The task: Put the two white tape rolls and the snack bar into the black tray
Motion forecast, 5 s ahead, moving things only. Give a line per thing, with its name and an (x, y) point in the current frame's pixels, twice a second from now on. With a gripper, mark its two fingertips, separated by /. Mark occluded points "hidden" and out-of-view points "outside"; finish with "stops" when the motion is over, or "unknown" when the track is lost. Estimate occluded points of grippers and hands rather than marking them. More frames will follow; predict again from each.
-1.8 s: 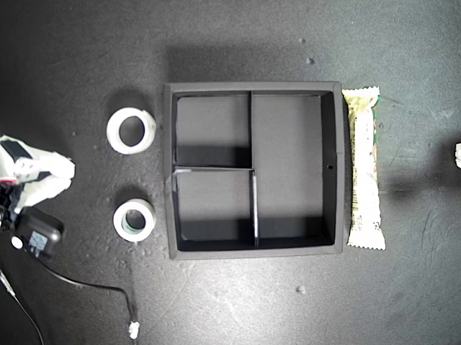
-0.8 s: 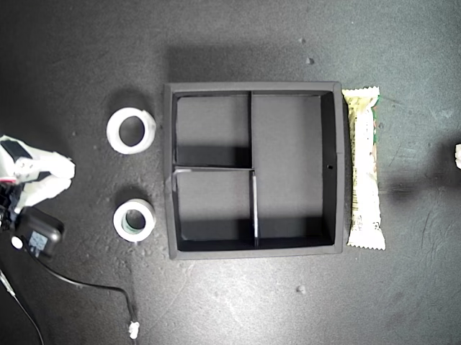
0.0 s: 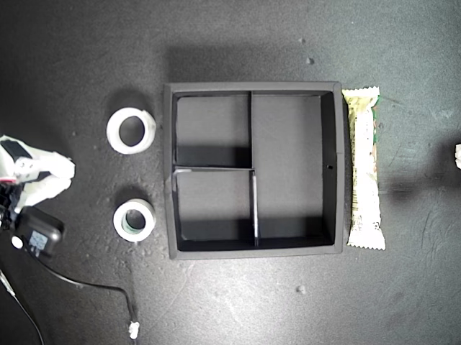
white tape roll: (131, 131) (131, 131) (131, 131) (131, 131) (125, 134) (139, 117) (185, 137) (203, 142) (210, 142) stops
yellow-green wrapped snack bar: (364, 168) (364, 168) (364, 168) (364, 168) (364, 168) (364, 168) (364, 168) (364, 168) (368, 169) (387, 171) (406, 174)
robot's left gripper: (55, 179)/(55, 179) (57, 169)/(57, 166) (90, 173)/(90, 172) (108, 166)/(117, 147) (108, 155)/(116, 140) (120, 130)/(122, 128) (176, 147)/(178, 145) (184, 157)/(187, 153) (186, 158)/(195, 148) (117, 189)/(124, 176) (117, 260)/(123, 251)
robot's right gripper: (458, 161)/(458, 161) (451, 155)/(451, 155) (432, 147)/(432, 146) (418, 152)/(419, 144) (421, 173)/(421, 163) (434, 143)/(437, 126) (430, 172)/(424, 154) (397, 167)/(374, 154) (389, 169)/(363, 157) (376, 157)/(361, 149) (400, 158)/(398, 156)

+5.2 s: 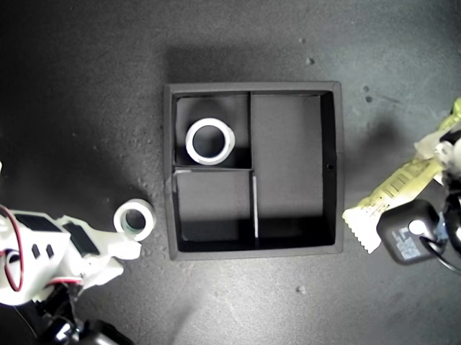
white tape roll: (134, 220) (134, 220) (134, 220) (132, 219) (130, 216) (157, 226) (176, 230) (196, 233) (217, 227) (222, 226) (223, 226)
yellow-green wrapped snack bar: (413, 175) (364, 171) (350, 200) (339, 199) (323, 163) (315, 153) (308, 155) (301, 157) stops
robot's left gripper: (123, 264)/(129, 255) (120, 254)/(126, 246) (123, 245)/(129, 236) (123, 237)/(129, 228) (121, 231)/(123, 227) (158, 236)/(160, 233) (183, 228)/(186, 225) (185, 245)/(192, 238) (180, 245)/(188, 237) (97, 200)/(99, 195) (73, 184)/(73, 184)
robot's right gripper: (420, 166)/(419, 163) (363, 151)/(362, 148) (333, 202)/(331, 202) (331, 205)/(329, 205) (310, 153)/(308, 152) (308, 138)/(306, 136) (325, 145)/(310, 139) (336, 153)/(319, 147) (345, 159)/(316, 149) (397, 133)/(389, 114) (450, 144)/(450, 144)

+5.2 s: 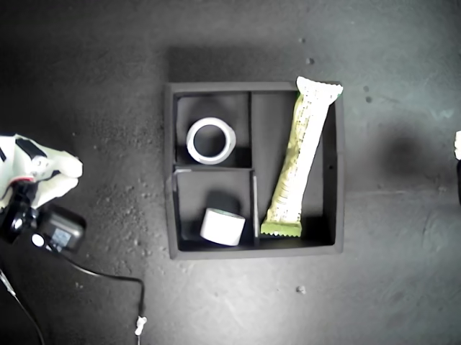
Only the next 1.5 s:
robot's left gripper: (71, 179)/(71, 178) (73, 175)/(73, 174) (70, 174)/(71, 173) (55, 172)/(55, 172)
robot's right gripper: (453, 152)/(453, 152) (444, 155)/(444, 155) (454, 153)/(454, 152) (454, 161)/(454, 160)

